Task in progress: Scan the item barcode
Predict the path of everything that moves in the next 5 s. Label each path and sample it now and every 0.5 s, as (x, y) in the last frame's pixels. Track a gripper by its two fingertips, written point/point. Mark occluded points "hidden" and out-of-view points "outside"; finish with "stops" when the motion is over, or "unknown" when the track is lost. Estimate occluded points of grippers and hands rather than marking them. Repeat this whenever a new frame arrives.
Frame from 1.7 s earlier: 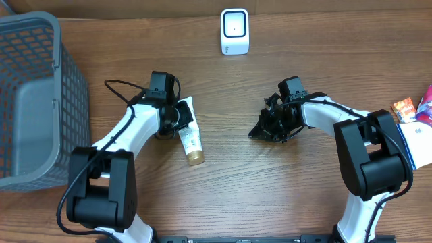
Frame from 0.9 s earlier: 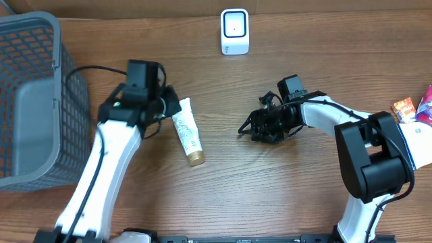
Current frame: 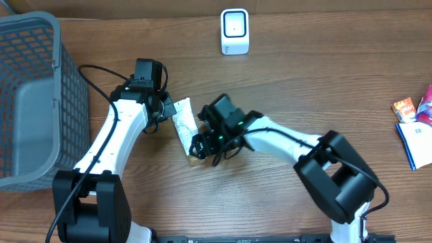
white tube with gold cap: (188, 130) (190, 129) (199, 126) (214, 116) (219, 108) (219, 108) (218, 108) (218, 108) (219, 109) (223, 110) (225, 116)
robot's left gripper: (161, 113)/(161, 113) (160, 112)/(161, 112) (155, 111)/(156, 111) (154, 107)/(155, 107) (152, 106)/(157, 103) (179, 90)/(184, 89) (203, 82)/(204, 82) (216, 81)/(217, 81) (214, 82)/(214, 82) (211, 92)/(211, 92) (210, 108)/(210, 108)
robot's right gripper: (191, 154)/(211, 147) (197, 154)/(207, 149) (205, 157)/(215, 149) (233, 138)/(244, 119) (221, 149)/(244, 127) (225, 124)/(225, 124) (233, 133)/(233, 133) (226, 141)/(226, 141) (229, 143)/(229, 143) (242, 140)/(242, 140) (252, 119)/(252, 119)

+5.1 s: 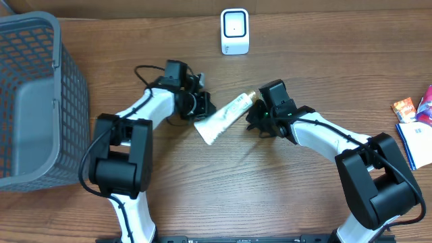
white tube with gold cap: (225, 117) (248, 124) (248, 124) (248, 124) (248, 124) (248, 124) (247, 123) (246, 117) (243, 118) (228, 128) (220, 140)
robot's left gripper: (216, 112)/(216, 112) (237, 128)/(237, 128) (205, 90)/(210, 90) (168, 83)/(183, 81) (186, 91)/(191, 91) (189, 94)/(193, 94) (186, 93)/(196, 93) (182, 91)/(197, 91) (180, 92)/(197, 92) (179, 92)/(197, 92) (173, 99)/(202, 99)
robot's right gripper: (251, 116)/(251, 116) (252, 111)/(257, 114) (248, 112)/(276, 113) (251, 124)/(276, 134) (253, 136)/(272, 157) (260, 139)/(265, 163) (261, 130)/(265, 155) (258, 133)/(259, 138) (257, 133)/(257, 133) (245, 144)/(245, 144) (240, 148)/(240, 148)

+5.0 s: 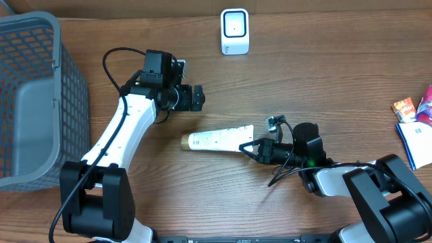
white tube with gold cap: (220, 140) (222, 142) (222, 142) (222, 142) (223, 142) (225, 145) (224, 148) (223, 148) (218, 145) stops
robot's left gripper: (173, 99)/(202, 99) (174, 108)/(203, 104) (195, 141)/(195, 141) (189, 146)/(189, 146) (187, 143)/(188, 143) (188, 145)/(189, 145) (188, 148)/(188, 148) (188, 148)/(188, 148) (187, 149)/(187, 149) (187, 148)/(187, 148) (199, 153)/(200, 153)
robot's right gripper: (240, 148)/(240, 148) (244, 149)/(244, 149) (245, 149)/(245, 149) (245, 149)/(245, 149) (245, 149)/(245, 149) (241, 144)/(254, 153) (230, 142)/(244, 156) (232, 135)/(242, 153) (236, 142)/(237, 143) (228, 138)/(235, 146) (236, 126)/(246, 143)

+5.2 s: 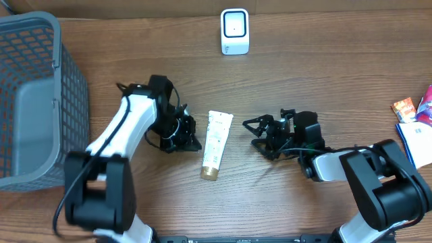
white tube with gold cap: (216, 144) (216, 144) (216, 142) (217, 141) (218, 143) (215, 143) (210, 141) stops
robot's left gripper: (199, 148)/(200, 148) (226, 154)/(226, 154) (216, 180)/(216, 180) (199, 175)/(200, 175) (191, 162)/(191, 162) (193, 162)/(193, 162) (183, 149)/(183, 149) (183, 134)/(183, 134) (165, 115)/(165, 115) (155, 99)/(156, 99) (155, 102)/(156, 102)
robot's right gripper: (244, 125)/(253, 142) (268, 126)/(274, 144) (276, 128)/(281, 145) (274, 128)/(279, 145) (247, 134)/(256, 149) (231, 129)/(244, 143) (229, 127)/(241, 141) (224, 129)/(236, 149) (213, 133)/(223, 155) (231, 133)/(262, 145) (221, 107)/(245, 128)

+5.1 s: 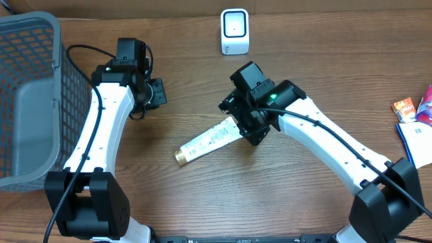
white tube with gold cap: (208, 141) (208, 141) (207, 141) (205, 140) (205, 134) (206, 120) (212, 101) (221, 89) (225, 73) (223, 52) (220, 38)
robot's left gripper: (155, 102)/(156, 102) (156, 101)/(156, 101) (156, 101)/(157, 101) (156, 100)/(157, 100) (155, 100)/(156, 100) (151, 101)/(158, 99) (145, 104)/(164, 98) (143, 108)/(166, 102) (138, 110)/(170, 101) stops
robot's right gripper: (224, 112)/(244, 135) (225, 126)/(239, 152) (218, 121)/(232, 147) (213, 129)/(220, 142) (213, 128)/(216, 131) (210, 107)/(213, 108) (211, 80)/(213, 80) (249, 102)/(250, 102) (225, 40)/(226, 40) (223, 39)/(223, 39) (226, 30)/(226, 30)

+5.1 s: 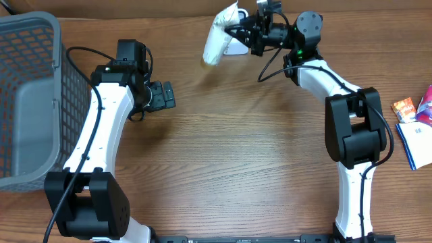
white tube with gold cap: (219, 36) (227, 1) (217, 36) (209, 60) (212, 41) (215, 22) (228, 21) (243, 24) (289, 19) (339, 34) (400, 85)
robot's right gripper: (227, 25)/(227, 25) outside (212, 16)/(212, 16) (210, 50)/(210, 50) (225, 22)/(225, 21) (222, 14)/(222, 14) (244, 2)/(244, 2) (255, 5)/(255, 5) outside (351, 33)/(351, 33) (420, 72)/(420, 72)

